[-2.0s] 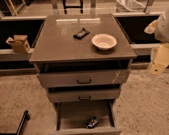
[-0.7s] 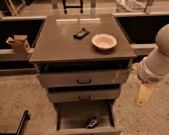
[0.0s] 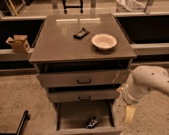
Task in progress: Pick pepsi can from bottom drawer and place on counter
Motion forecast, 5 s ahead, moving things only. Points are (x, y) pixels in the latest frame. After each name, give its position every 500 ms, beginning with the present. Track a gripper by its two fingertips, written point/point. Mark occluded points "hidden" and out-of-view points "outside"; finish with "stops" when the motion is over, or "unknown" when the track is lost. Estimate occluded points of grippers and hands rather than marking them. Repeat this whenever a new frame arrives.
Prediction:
robot gripper with yellow fingers: (117, 90)/(127, 122) (115, 92)/(125, 123) (108, 96)/(123, 126) (101, 100)/(121, 128) (97, 102)/(120, 127) (95, 104)/(122, 122) (93, 106)/(123, 121) (91, 108)/(119, 120) (89, 109)/(115, 120) (87, 110)/(111, 121) (86, 110)/(107, 121)

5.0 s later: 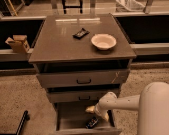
blue pepsi can: (92, 123) (92, 123) (92, 123) (92, 123) (91, 123) (89, 123) (89, 123) (90, 120) (91, 116) (94, 117) (98, 119)
robot gripper with yellow fingers: (86, 110)/(107, 121) (85, 110)/(106, 121) (84, 110)/(104, 121) (82, 113)/(101, 122) (82, 117)/(98, 123) (84, 119)/(96, 123) (85, 120)/(94, 123) (86, 117)/(94, 121) (89, 111)/(94, 117) (90, 113)/(95, 118) (94, 115)/(97, 118)

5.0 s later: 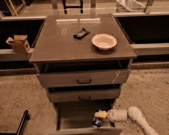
blue pepsi can: (98, 119) (95, 112) (91, 106) (83, 95) (75, 85) (68, 76) (62, 71) (57, 64) (52, 53) (46, 41) (49, 35)
robot gripper with yellow fingers: (94, 115)/(97, 118) (91, 108)/(94, 111) (86, 103)/(89, 105) (77, 93)/(82, 93) (68, 83)/(75, 82) (60, 74)/(69, 72) (54, 69)/(64, 66) (50, 62)/(61, 60) (44, 51)/(57, 48) (38, 40)/(53, 37) (41, 32)/(56, 32)

